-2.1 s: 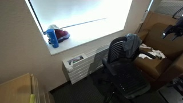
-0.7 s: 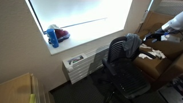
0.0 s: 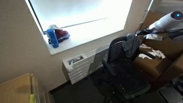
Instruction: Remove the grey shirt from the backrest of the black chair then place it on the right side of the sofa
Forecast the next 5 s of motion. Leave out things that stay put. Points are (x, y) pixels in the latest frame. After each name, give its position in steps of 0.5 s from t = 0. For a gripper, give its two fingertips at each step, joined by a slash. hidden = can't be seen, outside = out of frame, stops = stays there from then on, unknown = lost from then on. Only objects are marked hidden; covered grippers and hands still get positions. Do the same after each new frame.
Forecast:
grey shirt: (132, 44) (132, 44) (132, 44) (131, 44) (131, 45) (131, 44) (130, 48) (140, 54) (140, 61) (134, 68) (128, 75)
gripper: (143, 37)/(136, 36) (142, 38)/(135, 37) (142, 40)/(135, 39) (141, 41)/(135, 40) (138, 42)/(135, 41) (134, 40)/(134, 40) (134, 41)/(134, 41) (145, 40)/(145, 40) (156, 28)/(156, 27) (149, 44)/(148, 43) (150, 44)/(147, 43)

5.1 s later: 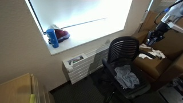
gripper: (150, 44)/(147, 43) (151, 51)/(145, 50) (152, 62)/(143, 62) (147, 65)/(138, 65) (140, 72)/(132, 72) (142, 71)/(133, 70) (137, 70)/(129, 69) (136, 70)/(129, 69) (134, 74)/(127, 73) (131, 75)/(125, 74) (130, 74)/(128, 74)

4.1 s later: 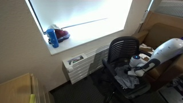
grey shirt: (126, 77) (126, 76) (125, 76) (124, 71) (122, 62) (122, 57) (127, 51) (131, 41) (127, 41) (130, 39) (134, 28)
gripper: (133, 75)/(126, 74) (130, 75)/(126, 74) (129, 72)/(129, 72) (125, 59)/(124, 59) (125, 48)/(124, 47) (127, 45)/(127, 45) (132, 35)/(132, 35) (138, 17)/(137, 17) (134, 18)/(134, 17) (136, 21)/(136, 20) (147, 6)/(147, 5)

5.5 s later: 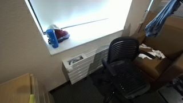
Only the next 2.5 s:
grey shirt: (161, 19) (166, 20) (178, 24) (170, 28) (166, 31) (173, 32)
gripper: outside outside outside (177, 17)/(177, 17) (178, 17)/(178, 17) (175, 20)/(176, 17)

